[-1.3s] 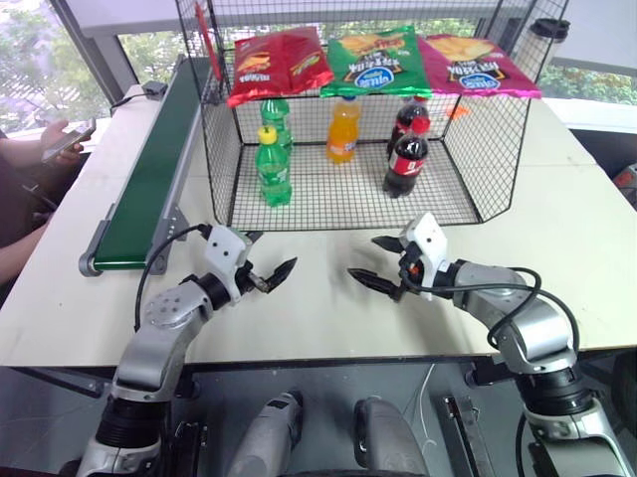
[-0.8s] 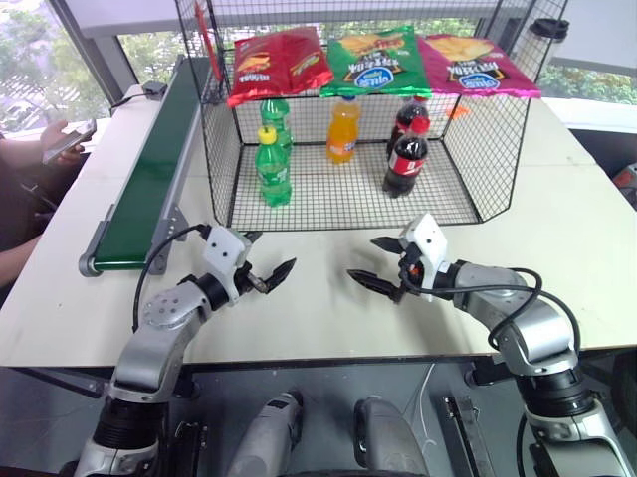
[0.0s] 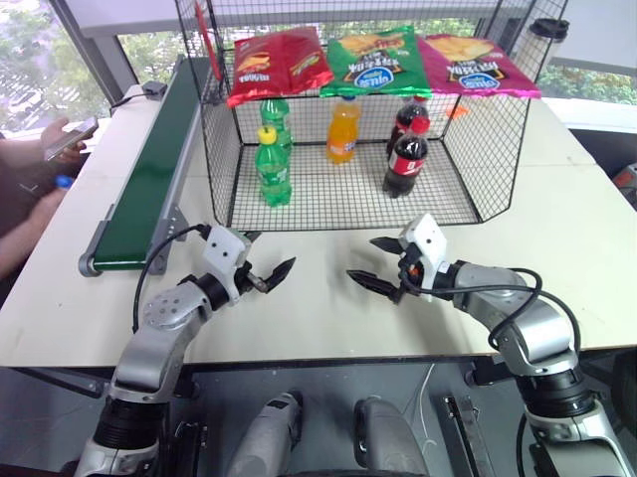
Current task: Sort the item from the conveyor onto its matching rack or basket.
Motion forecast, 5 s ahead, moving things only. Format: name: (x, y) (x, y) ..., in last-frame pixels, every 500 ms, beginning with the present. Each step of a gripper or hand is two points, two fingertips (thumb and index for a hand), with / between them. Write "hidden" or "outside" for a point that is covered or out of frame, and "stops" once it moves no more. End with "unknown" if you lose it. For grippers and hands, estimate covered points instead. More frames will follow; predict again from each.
orange soda bottle with blue cap: (62, 206) (121, 105) (170, 77) (159, 99) (143, 131) (124, 165) (170, 183) (215, 200) (278, 224) (294, 231) (311, 238)
left gripper: (262, 232)/(296, 257) (217, 215)/(256, 238) (153, 206)/(199, 223) (89, 215)/(142, 222) (83, 217)/(136, 222) (80, 218)/(133, 223) (140, 219)/(188, 231) (200, 220)/(242, 240) (274, 228)/(308, 258) (293, 235)/(321, 267) (313, 242)/(335, 276)
right gripper: (369, 241)/(346, 270) (358, 235)/(337, 270) (344, 232)/(326, 272) (332, 231)/(317, 275) (329, 228)/(314, 275) (326, 227)/(313, 274) (326, 223)/(311, 271) (325, 219)/(310, 268) (324, 216)/(309, 264) (324, 211)/(308, 259) (324, 207)/(307, 253)
hand on the left: (56, 192)/(69, 194) (111, 86)/(129, 70) (159, 46)/(175, 33) outside outside outside outside outside outside outside outside

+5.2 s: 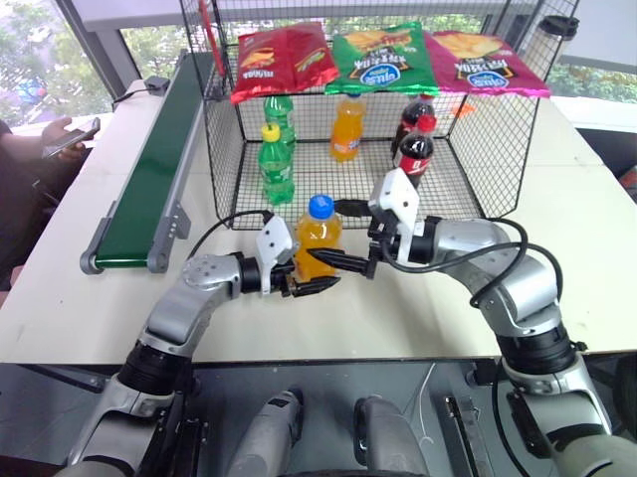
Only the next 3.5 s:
orange soda bottle with blue cap: (317, 241) (317, 240) (323, 236) (329, 194) (334, 165) stops
left gripper: (320, 245)/(340, 279) (320, 243)/(340, 276) (310, 235)/(334, 276) (260, 212)/(293, 241) (247, 195)/(285, 220) (248, 194)/(286, 219) (249, 200)/(287, 225) (242, 215)/(279, 237)
right gripper: (324, 205)/(307, 250) (322, 215)/(307, 247) (327, 212)/(312, 241) (336, 169)/(317, 194) (345, 150)/(320, 162) (351, 149)/(325, 162) (363, 148)/(328, 166) (367, 192)/(336, 221)

